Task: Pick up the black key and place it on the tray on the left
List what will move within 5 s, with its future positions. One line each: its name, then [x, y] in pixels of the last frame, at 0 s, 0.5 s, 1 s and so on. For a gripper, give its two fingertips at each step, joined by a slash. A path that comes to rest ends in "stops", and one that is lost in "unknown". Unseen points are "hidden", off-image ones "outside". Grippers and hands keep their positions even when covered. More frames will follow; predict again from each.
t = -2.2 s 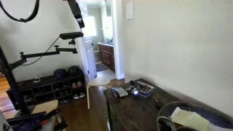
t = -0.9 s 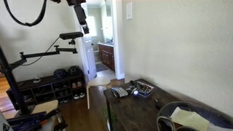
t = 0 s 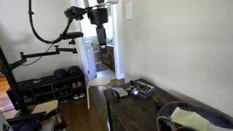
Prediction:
gripper: [105, 53]/[105, 48] [106, 54]/[106, 49] [109, 60]/[108, 55] [124, 71]/[119, 65] [138, 78]/[129, 71] [140, 78]/[130, 71] [143, 82]/[132, 75] [153, 88]/[138, 81] [162, 90]/[145, 85] [164, 89]/[146, 85] [162, 91]/[145, 87]

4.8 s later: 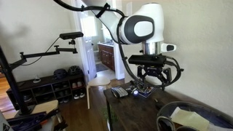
black key: [159, 104] [159, 104] [159, 104] [159, 104] [159, 104] [159, 104] [161, 104] [162, 93] [159, 84] [152, 81] [147, 82]
gripper: [163, 90]/[145, 86] [164, 94]/[146, 90] [168, 97]/[151, 94] [168, 100]/[151, 98] [167, 104]/[153, 102] [163, 105]/[156, 104] [164, 104]/[156, 103] [167, 94]/[160, 94] [163, 84]/[156, 84] [155, 80]/[149, 81] [150, 82]/[144, 83]

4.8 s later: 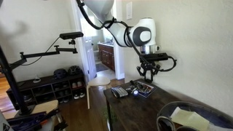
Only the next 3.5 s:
black key: [148, 80] [144, 83] [144, 84] stops
gripper: [151, 81]/[146, 81] [148, 84]/[142, 84] [148, 83]/[140, 84] [152, 79]/[139, 80] [154, 77]/[139, 76] [151, 77]/[137, 74] [148, 78]/[134, 75] [146, 81]/[133, 77]

